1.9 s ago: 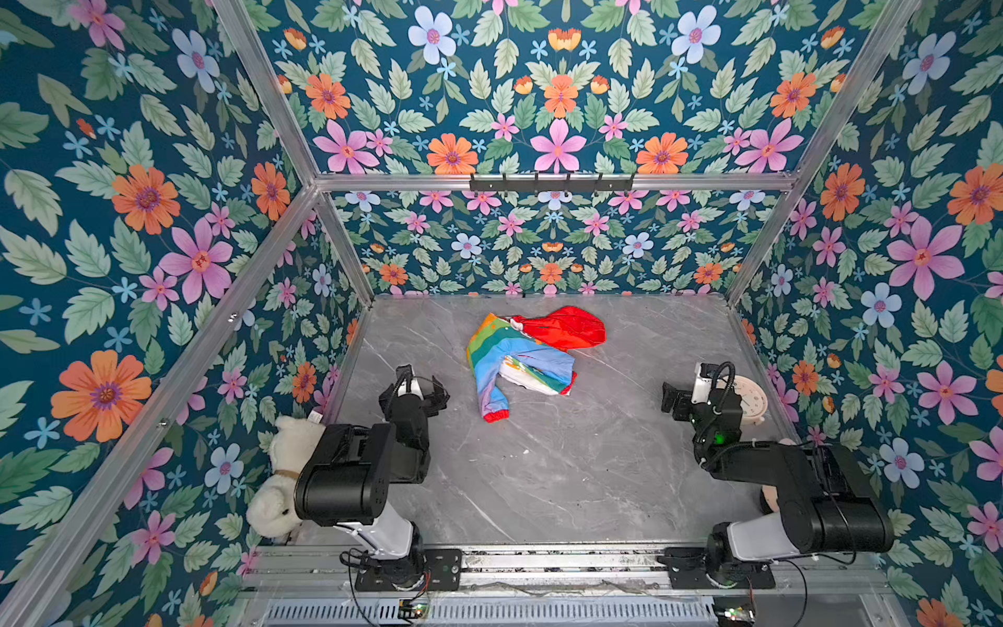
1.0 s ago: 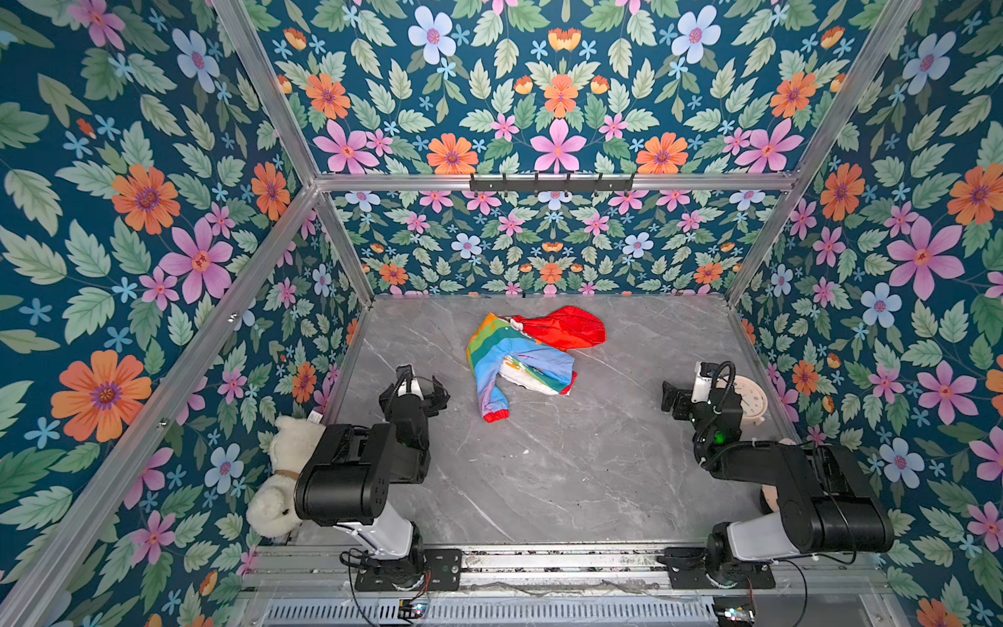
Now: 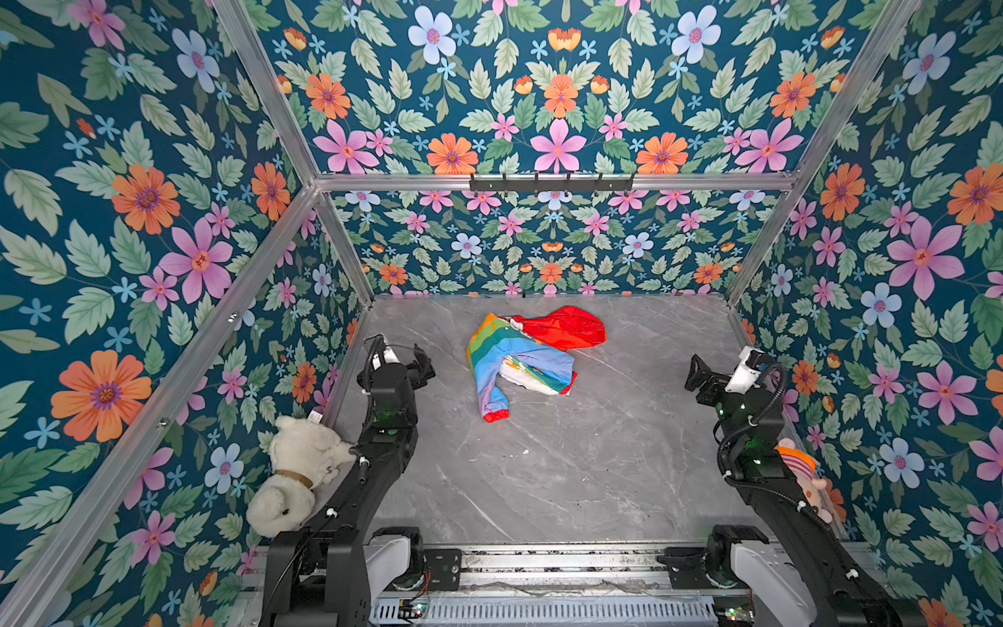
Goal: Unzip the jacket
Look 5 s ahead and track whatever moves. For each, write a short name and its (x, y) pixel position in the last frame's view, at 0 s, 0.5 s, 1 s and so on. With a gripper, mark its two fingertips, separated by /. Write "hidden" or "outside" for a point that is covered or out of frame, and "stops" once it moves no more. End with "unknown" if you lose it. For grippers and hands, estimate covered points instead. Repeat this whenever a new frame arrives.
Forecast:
rainbow and white jacket with red hood: (531, 354) (531, 354) (531, 354) (531, 354) (531, 354) (538, 362) (550, 375) (561, 387) (556, 392) (551, 397) (547, 401)
robot's left gripper: (374, 363)/(414, 347) (396, 395)/(429, 371) (452, 389)/(487, 376) (470, 405)/(498, 396) (479, 406)/(484, 404) (473, 390)/(474, 389) (472, 365)/(472, 365) (458, 366)/(458, 366) (433, 394)/(434, 393) stops
robot's right gripper: (695, 357)/(733, 367) (679, 356)/(706, 377) (595, 369)/(624, 379) (564, 366)/(587, 378) (561, 366)/(570, 371) (576, 360)/(576, 360) (612, 357)/(612, 357) (599, 408)/(599, 408) (632, 383)/(654, 391) (619, 354)/(644, 372) (606, 332)/(631, 348)

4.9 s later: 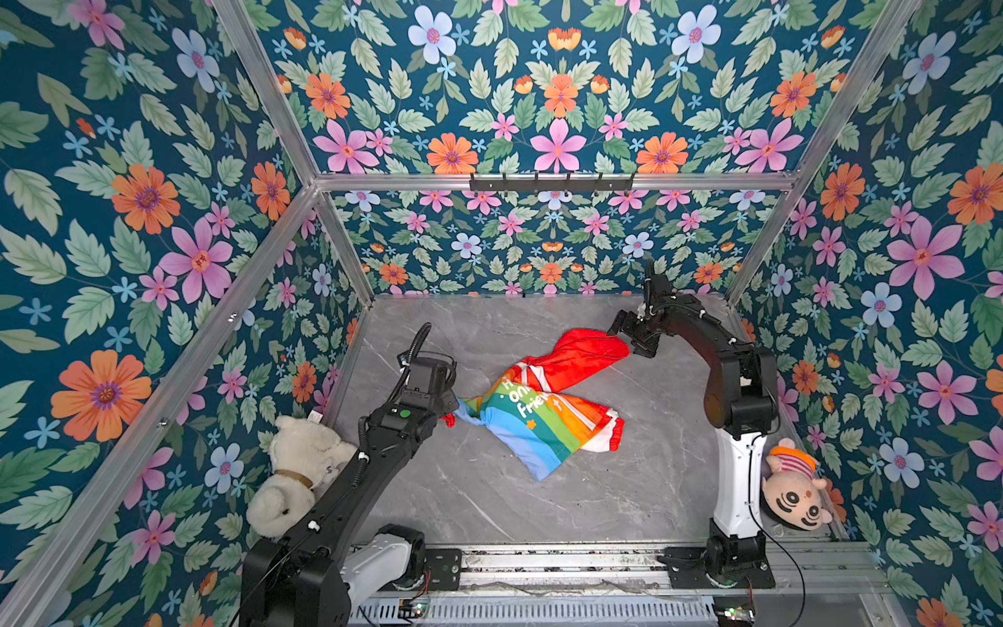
rainbow and white jacket with red hood: (547, 401) (546, 401) (544, 401) (548, 381) (555, 346) (564, 352) (575, 385) (564, 399) (549, 408) (539, 414) (539, 414)
robot's left gripper: (437, 397)/(438, 396) (439, 396)/(440, 396) (441, 397)/(441, 397) (439, 390)/(440, 390) (425, 331)/(425, 331) (428, 289)/(428, 289) (436, 313)/(436, 313) (386, 354)/(430, 350) (398, 382)/(440, 370) (414, 414)/(451, 398) (400, 452)/(411, 431)
robot's right gripper: (609, 333)/(634, 350) (597, 334)/(621, 347) (593, 344)/(604, 351) (607, 322)/(607, 322) (659, 255)/(659, 255) (766, 230)/(766, 230) (763, 250)/(764, 250) (612, 295)/(637, 305) (629, 337)/(653, 350) (631, 363)/(654, 375) (618, 389)/(637, 398)

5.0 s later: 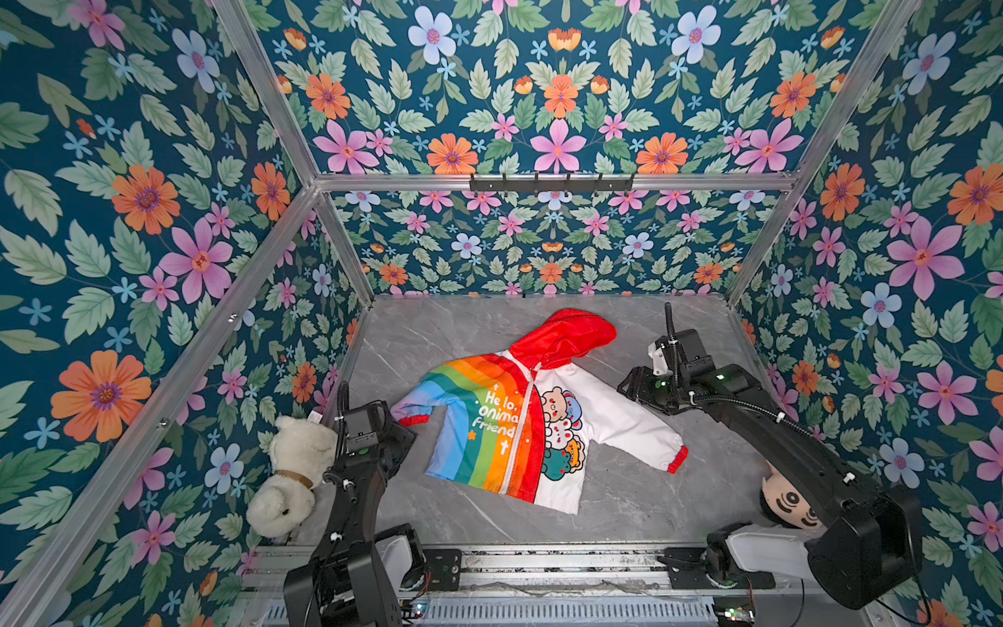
robot's left gripper: (400, 452)/(411, 431) (402, 437)/(410, 418) (400, 419)/(404, 411) (408, 356)/(409, 356) (499, 360)/(502, 362) (504, 366)/(538, 389) (477, 411)/(502, 403) (492, 406)/(508, 399) (490, 404)/(502, 399) (494, 402)/(498, 400) (471, 368)/(472, 368)
robot's right gripper: (618, 389)/(637, 398) (618, 393)/(637, 402) (619, 393)/(637, 401) (615, 393)/(632, 401) (634, 386)/(650, 396) (644, 388)/(659, 401) (577, 403)/(594, 406) (565, 397)/(581, 399) (566, 398)/(583, 400) (567, 398)/(584, 400) (583, 400)/(600, 402)

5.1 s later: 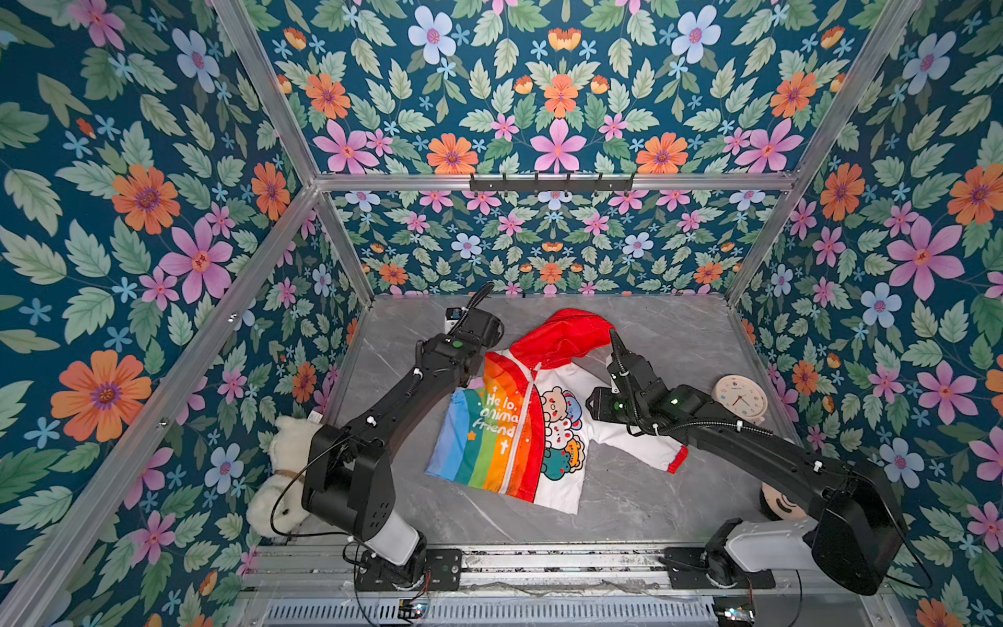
robot's left gripper: (451, 364)/(451, 364) (398, 356)/(398, 357) (371, 341)/(380, 345) (363, 348)/(402, 348) (473, 401)/(503, 402) (476, 414)/(507, 413) (488, 428)/(516, 428) (541, 449)/(569, 454) (508, 433)/(545, 433) (472, 460)/(505, 453) (484, 467)/(500, 463)
robot's right gripper: (586, 403)/(604, 405) (595, 417)/(613, 420) (622, 428)/(641, 434) (665, 440)/(687, 457) (661, 451)/(680, 470) (656, 452)/(669, 466) (676, 434)/(677, 435) (699, 396)/(707, 402) (668, 413)/(694, 427) (626, 444)/(647, 457) (626, 453)/(634, 457)

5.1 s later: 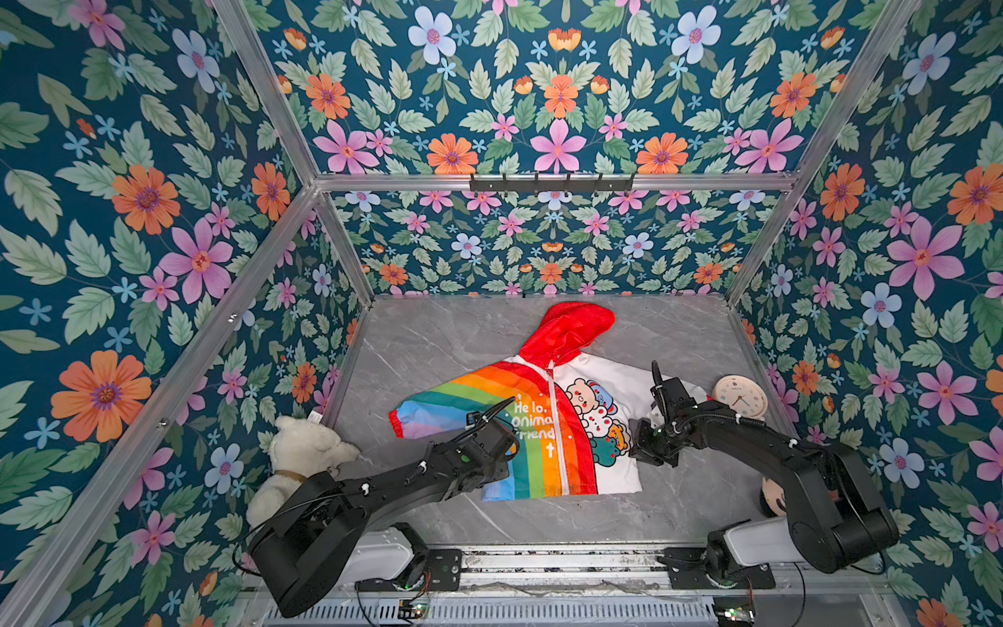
rainbow and white jacket with red hood: (552, 408) (553, 415) (553, 417) (555, 424) stops
robot's left gripper: (487, 467)/(498, 465) (488, 482)/(511, 479) (474, 429)/(509, 423) (498, 381)/(533, 382) (552, 338)/(576, 345) (578, 326)/(608, 341) (574, 322)/(597, 339) (577, 312)/(577, 312) (562, 301)/(584, 312) (578, 318)/(606, 336) (578, 324)/(589, 332)
robot's right gripper: (629, 455)/(633, 458) (648, 472)/(657, 478) (624, 436)/(644, 448) (632, 468)/(633, 468) (643, 437)/(660, 450) (631, 409)/(642, 422) (629, 412)/(640, 425) (633, 416)/(644, 428) (633, 408)/(645, 420) (635, 391)/(648, 401) (634, 399)/(646, 409)

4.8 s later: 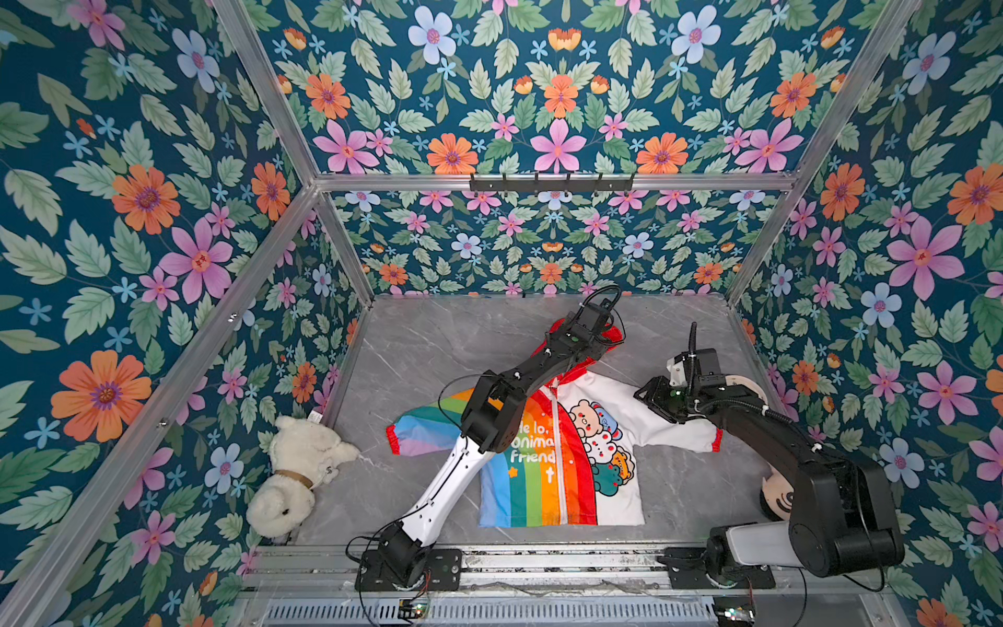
rainbow and white jacket with red hood: (555, 428) (555, 427) (554, 426) (554, 425) (553, 425) (553, 425) (553, 425) (553, 425) (575, 437) (589, 445) (589, 445)
robot's left gripper: (575, 322)/(600, 340) (581, 310)/(582, 310) (549, 305)/(549, 305) (522, 314)/(531, 317) (511, 312)/(543, 315) (501, 337)/(533, 333) (492, 401)/(522, 397) (517, 406)/(550, 405) (525, 405)/(556, 403) (559, 387)/(581, 390) (571, 384)/(588, 389)
robot's right gripper: (634, 395)/(647, 405) (637, 414)/(644, 419) (639, 418)/(646, 423) (639, 418)/(646, 423) (636, 393)/(653, 406) (645, 408)/(663, 421) (608, 455)/(617, 458) (596, 453)/(602, 455) (632, 459)/(637, 462) (622, 434)/(630, 439) (607, 419)/(613, 424)

